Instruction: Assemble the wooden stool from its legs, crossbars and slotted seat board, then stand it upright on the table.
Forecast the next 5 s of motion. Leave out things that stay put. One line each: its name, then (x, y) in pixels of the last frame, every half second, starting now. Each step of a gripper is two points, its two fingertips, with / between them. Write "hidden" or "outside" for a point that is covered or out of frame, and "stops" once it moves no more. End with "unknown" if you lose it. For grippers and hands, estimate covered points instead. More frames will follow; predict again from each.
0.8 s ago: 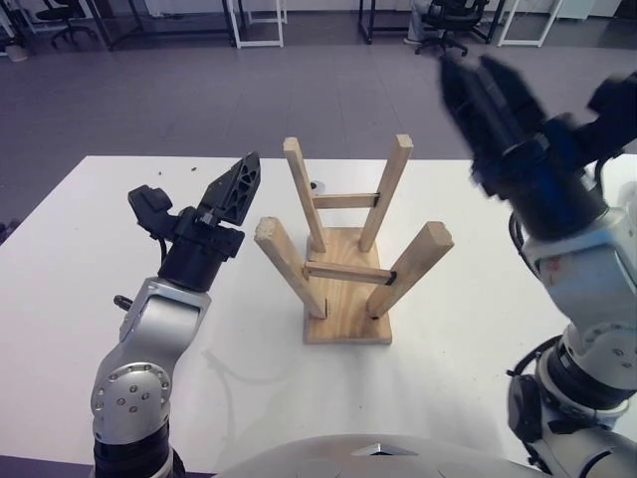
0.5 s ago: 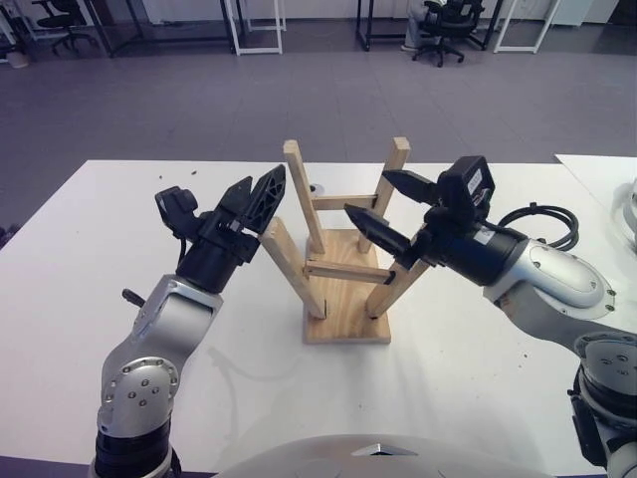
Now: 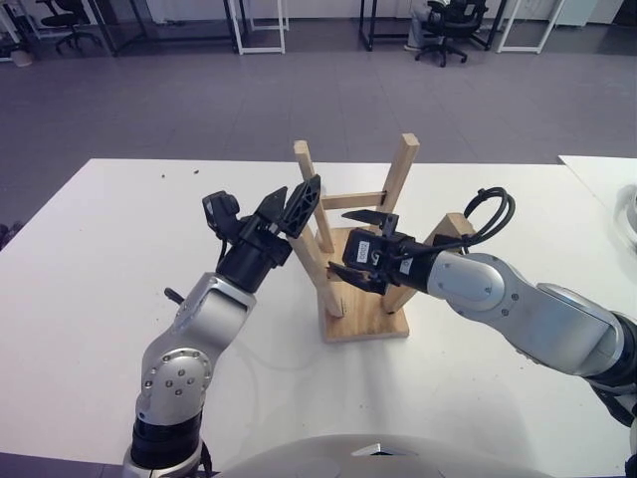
wooden stool: (364, 247) (378, 244) (373, 246) (371, 245) (351, 238) (345, 238) (339, 239) (316, 259) (302, 280) (307, 289) (338, 254)
left gripper: (318, 175)/(287, 186) (285, 84)/(251, 110) (347, 167)/(304, 161) (315, 221)/(270, 218) (288, 244)/(237, 241) (299, 198)/(249, 187) (274, 148)/(228, 136) (225, 246)/(189, 228) (225, 350)/(207, 310) (209, 368)/(197, 323) (267, 294)/(234, 270)
right gripper: (327, 264)/(341, 215) (356, 144)/(402, 111) (401, 150)/(434, 135) (444, 220)/(474, 211) (430, 233)/(462, 199) (406, 196)/(440, 174) (384, 199)/(417, 190) (391, 309)/(412, 288) (399, 277)/(418, 260) (376, 277)/(385, 252) (401, 287)/(415, 262)

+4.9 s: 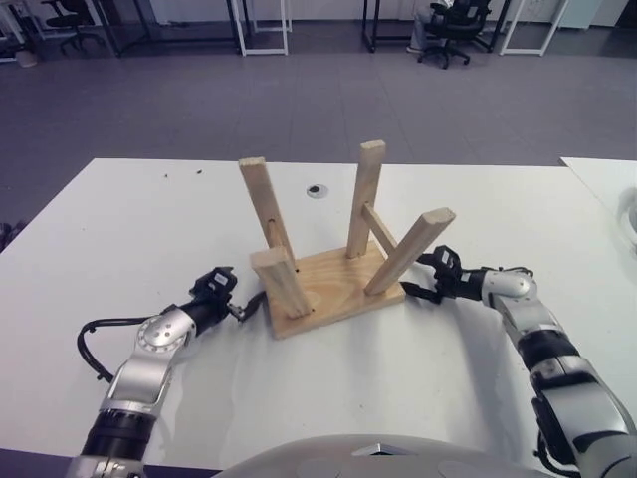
wooden stool: (336, 255) (343, 251) (350, 247) (349, 258) (347, 270) (348, 269) (351, 241) (354, 213) (369, 226) (353, 226) (348, 225)
left gripper: (266, 292)/(233, 268) (271, 302)/(236, 280) (274, 305)/(239, 282) (266, 300)/(232, 269) (268, 313)/(246, 273) (278, 323)/(269, 282) (271, 259)/(263, 242) (263, 196)/(256, 202) (286, 176)/(278, 194) (231, 170)/(220, 188) (198, 203)/(164, 211)
right gripper: (398, 284)/(410, 258) (411, 297)/(435, 279) (420, 304)/(448, 287) (432, 298)/(458, 275) (426, 313)/(447, 278) (413, 326)/(429, 286) (435, 267)/(447, 249) (457, 208)/(464, 213) (435, 184)/(444, 204) (465, 184)/(464, 214) (468, 210)/(494, 223)

